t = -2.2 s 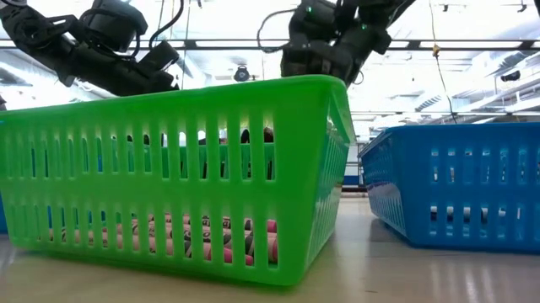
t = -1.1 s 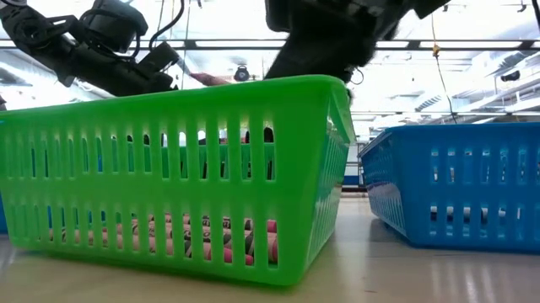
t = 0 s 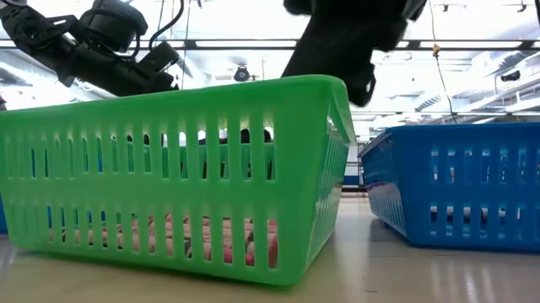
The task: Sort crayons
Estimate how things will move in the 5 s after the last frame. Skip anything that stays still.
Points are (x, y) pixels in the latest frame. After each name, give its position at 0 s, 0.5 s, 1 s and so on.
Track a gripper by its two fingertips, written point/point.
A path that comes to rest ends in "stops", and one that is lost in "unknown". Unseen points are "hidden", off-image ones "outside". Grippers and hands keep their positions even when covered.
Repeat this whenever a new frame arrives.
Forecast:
robot's left gripper: (204, 118)/(206, 118) (219, 107)/(220, 106) (270, 118)/(272, 117) (310, 140)/(313, 140) (315, 143)/(318, 143) (288, 121)/(290, 121) (259, 132)/(262, 132) stops
robot's right gripper: (287, 88)/(289, 104) (359, 109)/(363, 107) (391, 132)/(397, 130) (424, 141)/(427, 141) (394, 152)/(395, 152) (356, 160)/(357, 159) (350, 182)/(350, 180) (355, 193)/(353, 192) (366, 195)/(364, 195) (372, 195)/(370, 195) (378, 195)/(377, 195)

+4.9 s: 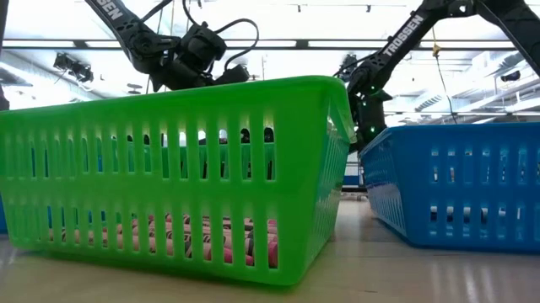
gray crayon: (357, 194) (358, 193) (358, 191) (358, 169) (368, 148) (383, 128) (408, 123) hidden hidden hidden hidden
robot's left gripper: (258, 134)/(260, 135) (258, 134)/(260, 135) (240, 134)/(242, 136) (239, 135)/(241, 138) (236, 139)/(239, 142) (238, 139)/(241, 141) (241, 135)/(244, 137) (242, 135)/(244, 137) (242, 135)/(244, 137) (241, 136)/(244, 138) (240, 140)/(242, 141)
robot's right gripper: (377, 194)/(376, 194) (381, 203)/(380, 202) (377, 195)/(377, 195) (369, 170)/(369, 170) (373, 148)/(373, 149) (421, 126)/(421, 128) (448, 125)/(447, 127) (470, 140)/(464, 148) (394, 157)/(393, 157) (351, 186)/(352, 184) (356, 200)/(357, 198)

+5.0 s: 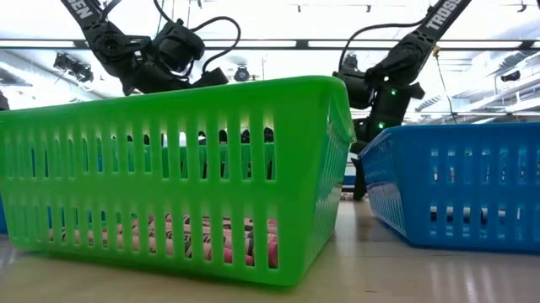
gray crayon: (351, 198) (351, 198) (346, 185) (358, 158) (365, 141) hidden hidden hidden hidden hidden hidden
robot's left gripper: (240, 140)/(242, 141) (241, 139)/(243, 140) (241, 139)/(243, 141) (239, 143)/(241, 144) (236, 146)/(238, 148) (237, 144)/(239, 146) (238, 144)/(239, 146) (241, 139)/(243, 141) (255, 101)/(258, 102) (255, 71)/(258, 67) (258, 56)/(261, 51)
robot's right gripper: (356, 200)/(357, 198) (358, 200)/(359, 200) (348, 185)/(348, 185) (348, 154)/(348, 154) (420, 135)/(420, 135) (450, 128)/(449, 129) (450, 124)/(446, 130) (390, 152)/(389, 151) (362, 184)/(363, 181) (360, 184)/(362, 183) (369, 192)/(371, 191)

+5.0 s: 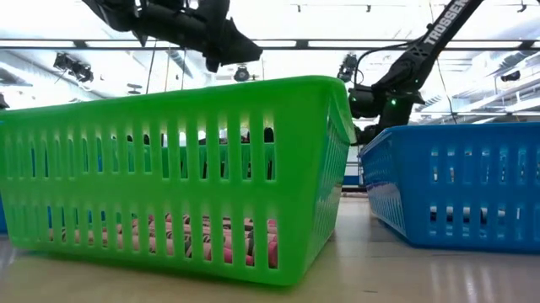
gray crayon: (355, 195) (355, 195) (355, 195) (349, 162) (343, 120) (388, 106) (435, 127) hidden hidden hidden hidden
robot's left gripper: (258, 56)/(261, 51) (257, 56)/(260, 51) (256, 58)/(259, 53) (249, 75)/(252, 72) (249, 75)/(252, 72) stops
robot's right gripper: (369, 192)/(371, 191) (364, 199)/(365, 199) (368, 198)/(368, 198) (360, 164)/(360, 164) (357, 123)/(357, 124) (411, 111)/(410, 113) (479, 129)/(478, 131) (470, 142)/(466, 148) (412, 126)/(409, 131) (367, 154)/(366, 154) (364, 161)/(365, 161)

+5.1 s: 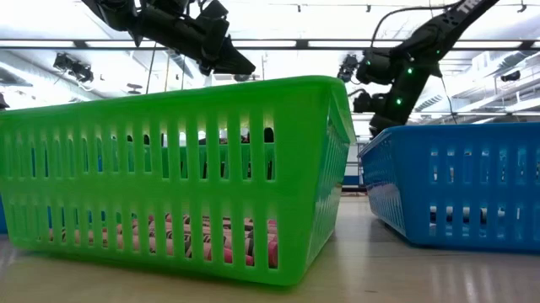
robot's left gripper: (250, 71)/(253, 68) (251, 69)/(254, 66) (251, 70)/(254, 68) (250, 71)/(254, 69) (250, 73)/(253, 71) (249, 75)/(252, 73) (248, 77)/(251, 75) (247, 80)/(250, 78) (238, 96)/(240, 94) (236, 98)/(236, 94) (219, 95)/(217, 93)
robot's right gripper: (368, 162)/(369, 161) (375, 185)/(377, 184) (366, 193)/(368, 192) (377, 176)/(379, 176) (367, 184)/(368, 183) (375, 196)/(375, 195) (376, 196)/(376, 196) (374, 185)/(374, 185) (353, 162)/(353, 162) (332, 150)/(332, 150) (309, 133)/(309, 133)

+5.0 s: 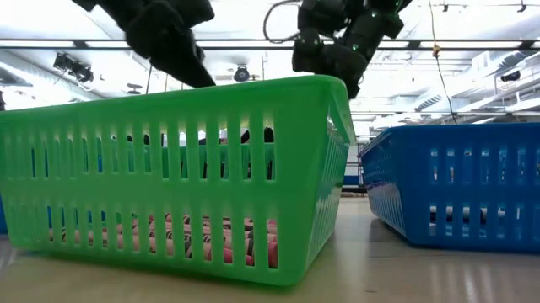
pink crayon: hidden hidden (273, 90) (270, 88) hidden hidden hidden hidden (102, 85) (103, 84) hidden
robot's left gripper: (219, 95)/(217, 93) (221, 77)/(218, 72) (242, 80)/(241, 73) (253, 88)/(254, 81) (260, 87)/(262, 81) (263, 86)/(264, 82) (260, 90)/(261, 89) (237, 90)/(237, 88) (150, 68)/(148, 64) (96, 68)/(93, 65) (96, 129)/(94, 125)
robot's right gripper: (309, 133)/(309, 133) (288, 107)/(288, 108) (280, 97)/(280, 97) (276, 94)/(276, 94) (275, 93)/(275, 93) (275, 93)/(275, 94) (275, 92)/(275, 94) (298, 99)/(298, 102) (312, 98)/(312, 98) (297, 91)/(298, 92) (293, 96)/(293, 96)

